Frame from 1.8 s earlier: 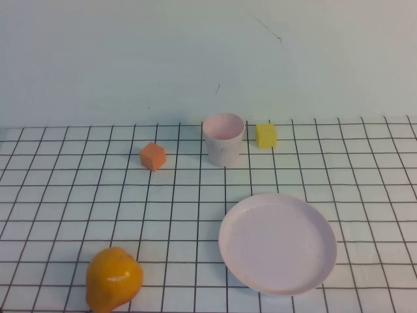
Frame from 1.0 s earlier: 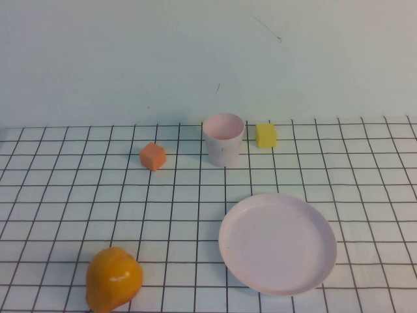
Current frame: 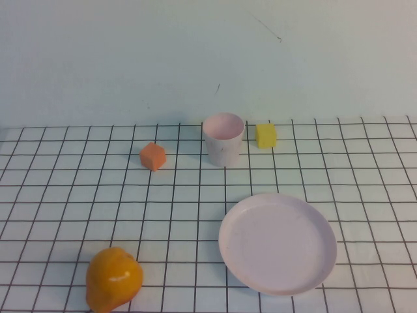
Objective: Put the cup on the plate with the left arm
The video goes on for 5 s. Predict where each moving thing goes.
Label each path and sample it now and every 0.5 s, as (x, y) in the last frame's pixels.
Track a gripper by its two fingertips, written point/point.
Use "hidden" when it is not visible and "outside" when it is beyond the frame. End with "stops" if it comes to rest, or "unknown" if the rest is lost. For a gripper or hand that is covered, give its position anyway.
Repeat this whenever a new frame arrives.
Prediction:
pink cup: (223, 139) (223, 139) (223, 139) (223, 139) (223, 139) (223, 139) (223, 139) (222, 143) (228, 146) (251, 157) (272, 216)
robot's left gripper: outside outside outside outside (71, 161)/(100, 159) (174, 95)/(174, 95) (201, 101)/(228, 110) (204, 131)/(214, 135) (212, 133)/(213, 133) (245, 143)/(245, 144) (263, 197)/(264, 198)

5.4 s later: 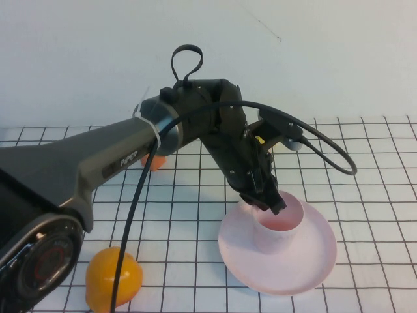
robot's left gripper: (265, 202)/(268, 205) (249, 137)/(264, 160) outside outside outside outside outside outside outside outside outside

